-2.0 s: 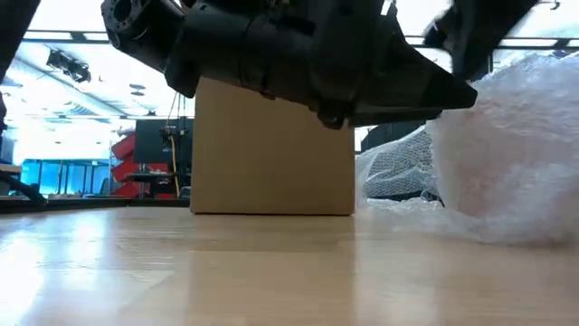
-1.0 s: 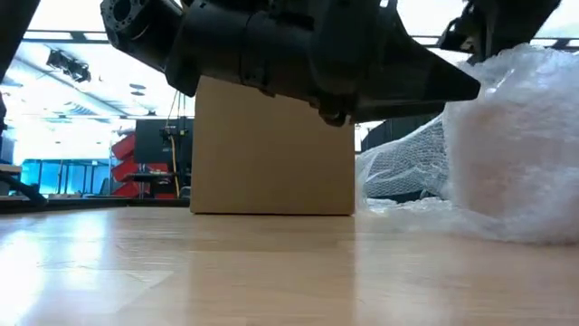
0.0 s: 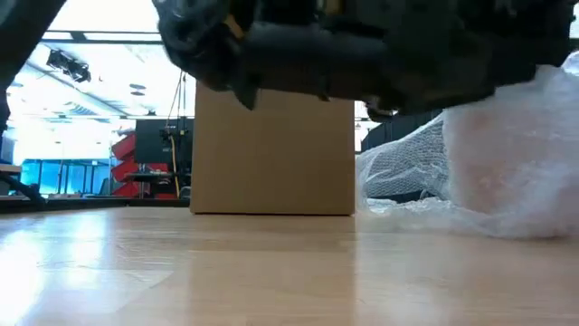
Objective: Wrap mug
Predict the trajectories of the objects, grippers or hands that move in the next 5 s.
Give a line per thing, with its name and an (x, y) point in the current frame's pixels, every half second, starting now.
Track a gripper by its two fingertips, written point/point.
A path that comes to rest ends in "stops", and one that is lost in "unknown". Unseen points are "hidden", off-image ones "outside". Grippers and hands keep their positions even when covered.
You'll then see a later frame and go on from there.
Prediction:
bubble-wrapped pink mug: (522, 158) (525, 159) (528, 161) (531, 163) (533, 165) (546, 166) (543, 171) (541, 166) (538, 172) (528, 170) (525, 171)
left gripper: (556, 65)/(528, 80) (485, 88)/(468, 95) (413, 112)/(408, 111) (350, 135)/(356, 128) (331, 155)/(338, 148) (332, 155)/(340, 148) (330, 156)/(338, 149) (330, 156)/(338, 149) (331, 155)/(341, 147) (334, 153)/(346, 144) (346, 143)/(357, 134)
right gripper: (525, 136)/(534, 136) (522, 121)/(532, 120) (520, 105)/(529, 104) (518, 109)/(527, 107) (520, 156)/(529, 154) (531, 82)/(544, 82) (546, 172)/(555, 170) (546, 99)/(555, 97) (533, 161)/(542, 159) (520, 126)/(529, 124) (531, 168)/(540, 166)

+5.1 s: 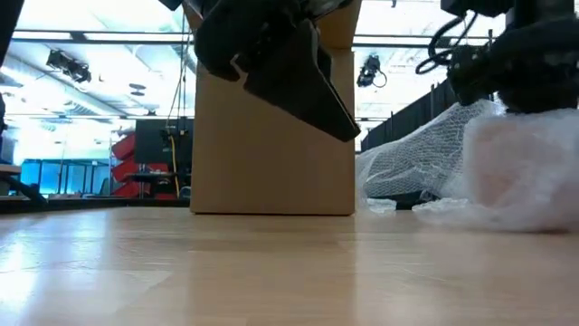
bubble-wrapped pink mug: (525, 171) (511, 173) (518, 168) (534, 165) (531, 165) (535, 163) (542, 162) (543, 163) (551, 165) (552, 165) (558, 164)
left gripper: (348, 140)/(359, 132) (419, 150)/(424, 142) (494, 174)/(484, 163) (513, 207)/(503, 199) (469, 209)/(469, 201) (413, 215)/(419, 208) (368, 224)/(374, 218) (371, 222)/(378, 217) (377, 219)/(383, 214) stops
right gripper: (534, 181)/(543, 179) (519, 182)/(528, 180) (520, 165)/(529, 163) (534, 163)/(543, 161) (529, 169)/(538, 167) (533, 157)/(542, 155) (536, 146)/(545, 144) (534, 153)/(543, 151) (552, 127)/(561, 126) (558, 166)/(567, 165) (557, 128)/(567, 126)

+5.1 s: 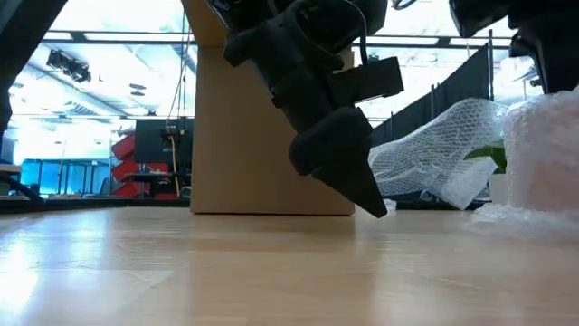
bubble-wrapped pink mug: (559, 164) (561, 169) (572, 169) (571, 171) (569, 172) (567, 172) hidden hidden hidden hidden hidden
cardboard box: (272, 116) (272, 116) (272, 116) (272, 116) (272, 116) (272, 116) (272, 116) (272, 116) (282, 120) (301, 125) (302, 117)
left gripper: (381, 217)/(387, 213) (379, 219)/(386, 214) (376, 222)/(383, 217) (372, 230)/(379, 222) (357, 227)/(365, 216) (299, 220)/(315, 205) (258, 219)/(281, 201) (311, 197)/(326, 177) (354, 181)/(360, 158) (346, 198)/(348, 176) (330, 187)/(331, 164)
right gripper: (556, 116)/(566, 114) (564, 148)/(570, 146) (577, 98)/(577, 98) (577, 141)/(576, 139) (577, 180)/(572, 177) (577, 177)/(570, 174) outside outside outside (303, 124)/(289, 120) (298, 126)/(284, 121)

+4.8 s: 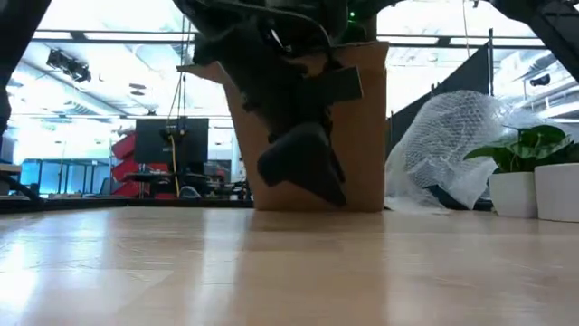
cardboard box: (306, 125) (297, 105) (280, 110) (280, 110) (271, 111) (224, 111) (191, 111) (182, 111) (182, 111) (182, 111) (188, 112)
yellow mug: hidden hidden hidden hidden hidden hidden hidden hidden hidden (38, 165) (144, 168)
left gripper: (342, 205)/(344, 182) (312, 160)/(313, 138) (278, 42)/(271, 22) outside outside outside outside outside outside (0, 199)/(38, 183) (120, 202)/(150, 185)
right gripper: (303, 140)/(289, 136) (289, 104)/(276, 100) (294, 77)/(280, 72) outside outside (282, 55)/(291, 75) (295, 58)/(301, 81) (324, 52)/(321, 91) (353, 70)/(358, 84) (364, 17)/(351, 79) (364, 110)/(367, 130)

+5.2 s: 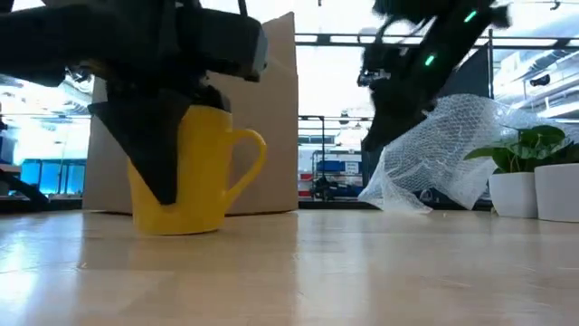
bubble wrap sheet: (462, 151) (465, 153) (460, 155) (425, 144) (333, 125) (231, 122) (231, 123) (227, 127) (235, 153) (269, 208) (291, 242)
yellow mug: (186, 169) (170, 169) (146, 169) (106, 168) (65, 160) (31, 141) (68, 87) (178, 66) (236, 116) (218, 145) (232, 154)
left gripper: (167, 203)/(195, 186) (147, 192)/(179, 177) (117, 184)/(153, 172) (67, 181)/(111, 170) (22, 171)/(68, 161) (0, 149)/(35, 142) (49, 93)/(75, 86) (180, 72)/(194, 58) (255, 120)/(253, 104) (223, 160)/(234, 141) (232, 175)/(246, 155)
right gripper: (364, 147)/(373, 150) (354, 187)/(373, 184) (339, 214)/(358, 206) (311, 139)/(320, 141) (227, 56)/(245, 67) (99, 133)/(139, 134) (90, 150)/(136, 150) outside (520, 145)/(537, 142) (522, 198)/(549, 198) (535, 206)/(562, 210)

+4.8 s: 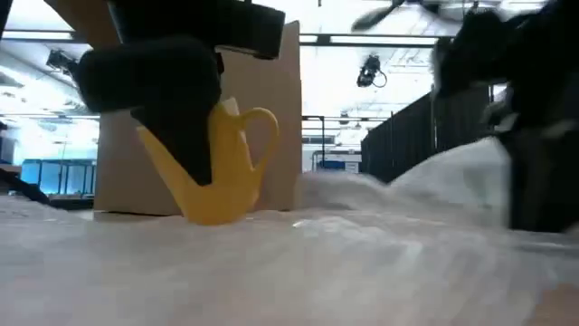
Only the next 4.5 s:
bubble wrap sheet: (289, 241) (294, 244) (267, 208) (286, 239) (289, 234) (289, 190) (303, 252) (303, 252) (300, 251) (299, 250)
yellow mug: (208, 162) (269, 142) (152, 65) (166, 125) (172, 147) (174, 147) (165, 151) (110, 158) stops
left gripper: (204, 184)/(223, 163) (274, 162)/(280, 143) (113, 91)/(156, 77) (125, 157)/(171, 137) (120, 177)/(175, 158) (98, 158)/(170, 148) (72, 142)/(145, 136) outside outside outside
right gripper: (523, 230)/(556, 232) (554, 170)/(570, 178) (577, 122)/(577, 127) (577, 125)/(577, 130) (436, 107)/(446, 105) (270, 77)/(294, 91) (203, 159)/(242, 171) (213, 162)/(224, 169) (209, 168)/(221, 176) (207, 172)/(218, 180)

